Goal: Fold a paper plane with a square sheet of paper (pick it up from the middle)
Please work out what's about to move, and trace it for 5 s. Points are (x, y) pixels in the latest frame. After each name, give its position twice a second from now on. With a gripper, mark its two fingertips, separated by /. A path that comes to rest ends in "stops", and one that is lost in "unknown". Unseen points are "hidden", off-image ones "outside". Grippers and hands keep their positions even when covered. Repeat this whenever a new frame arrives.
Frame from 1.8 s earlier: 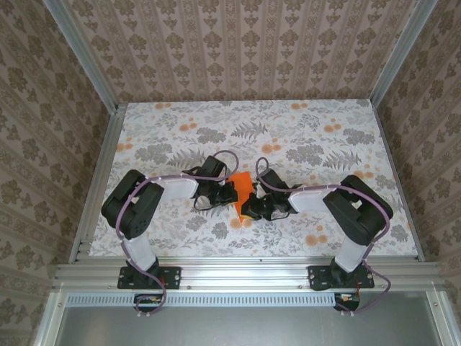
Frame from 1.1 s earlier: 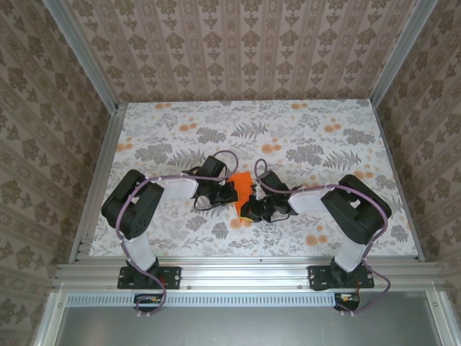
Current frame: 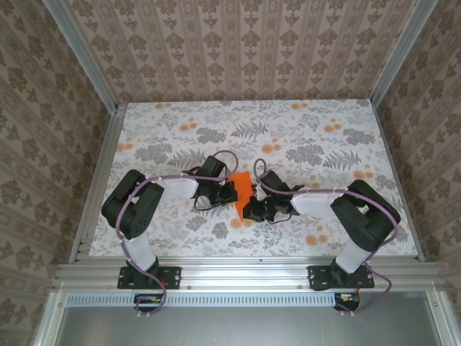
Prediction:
folded orange paper: (241, 192) (241, 192) (242, 192) (242, 192) (242, 190) (248, 187) stops
robot's left gripper: (236, 201)/(236, 201) (236, 201)/(236, 201) (237, 201)/(237, 200) (237, 200)/(237, 200) (235, 195)/(239, 194) (242, 204)/(244, 203) (247, 209)/(248, 209) stops
robot's right gripper: (243, 218)/(243, 218) (243, 209)/(244, 209) (246, 203)/(247, 203) (249, 199)/(250, 199) (250, 199)/(250, 199) (254, 197)/(255, 197) (254, 196)/(254, 197) (252, 197)/(253, 198) (252, 201)/(253, 201) (260, 191)/(261, 192) (262, 179)/(263, 180)

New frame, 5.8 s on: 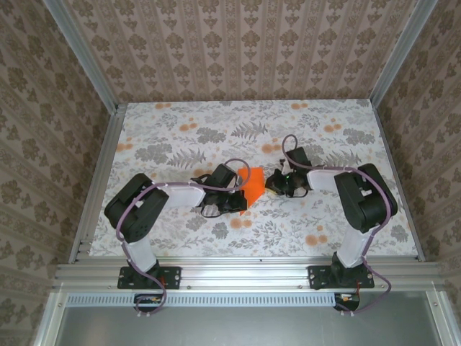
folded orange paper: (251, 185) (249, 187) (249, 187) (249, 187) (251, 188) (256, 190) (268, 193) stops
robot's left gripper: (245, 209)/(245, 209) (239, 198)/(247, 197) (238, 201)/(240, 201) (235, 205)/(235, 205) (235, 204)/(236, 204) (235, 198)/(239, 199) (246, 199)/(254, 205) (256, 205)/(263, 212) (253, 206)/(257, 210) (255, 208)/(255, 209) (253, 206)/(253, 206)
robot's right gripper: (265, 188)/(266, 189) (270, 177)/(279, 183) (261, 190)/(272, 199) (252, 192)/(259, 198) (250, 195)/(253, 198) (258, 200)/(258, 200) (269, 201)/(269, 201) (268, 201)/(268, 201) (266, 200)/(266, 201) (265, 200)/(266, 201) (268, 186)/(275, 194)

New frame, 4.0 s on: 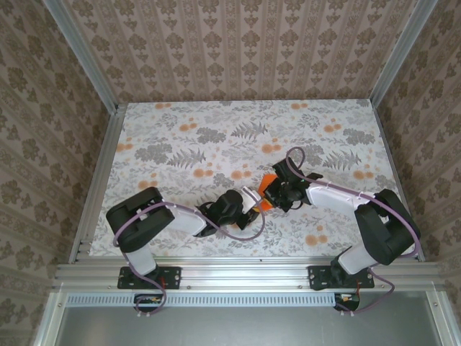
robot's left gripper: (253, 206)/(257, 210) (255, 208)/(255, 209) (253, 206)/(253, 206) (252, 205)/(252, 205) (252, 205)/(253, 205) (251, 200)/(255, 203) (251, 195)/(257, 196) (252, 200)/(256, 200) (254, 201)/(257, 202) (249, 195)/(254, 195) (249, 196)/(253, 196)
robot's right gripper: (266, 200)/(266, 200) (265, 200)/(266, 201) (268, 186)/(275, 194) (269, 195)/(270, 197) (264, 193)/(268, 197) (262, 193)/(269, 198) stops

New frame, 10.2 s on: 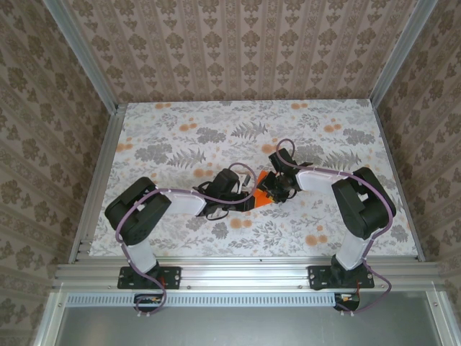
robot's left gripper: (251, 203)/(254, 203) (251, 203)/(253, 203) (250, 203)/(253, 204) (250, 203)/(252, 204) (249, 203)/(250, 203) (241, 195)/(243, 194) (242, 197)/(244, 196) (253, 201)/(255, 201) (250, 205)/(252, 205) (247, 206)/(249, 206) (245, 208)/(246, 208)

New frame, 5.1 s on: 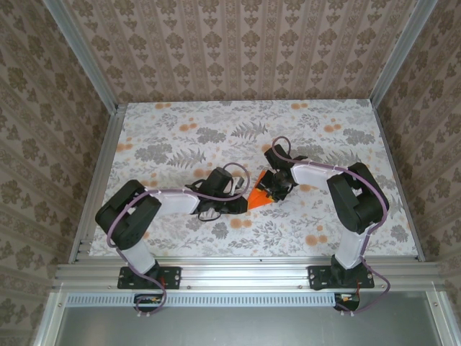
robot's left gripper: (245, 209)/(247, 208) (243, 209)/(245, 209) (246, 203)/(248, 203) (250, 202)/(251, 202) (250, 198)/(250, 198) (254, 195)/(254, 195) (253, 198)/(253, 197) (253, 198)/(253, 198) (253, 198)/(253, 198) (253, 199)/(255, 199) (255, 200)/(257, 200)
robot's right gripper: (262, 194)/(270, 200) (262, 194)/(270, 200) (262, 194)/(270, 200) (262, 194)/(270, 200) (262, 194)/(270, 200) (262, 194)/(270, 200) (260, 191)/(270, 198) (268, 185)/(274, 188) (260, 193)/(262, 194) stops

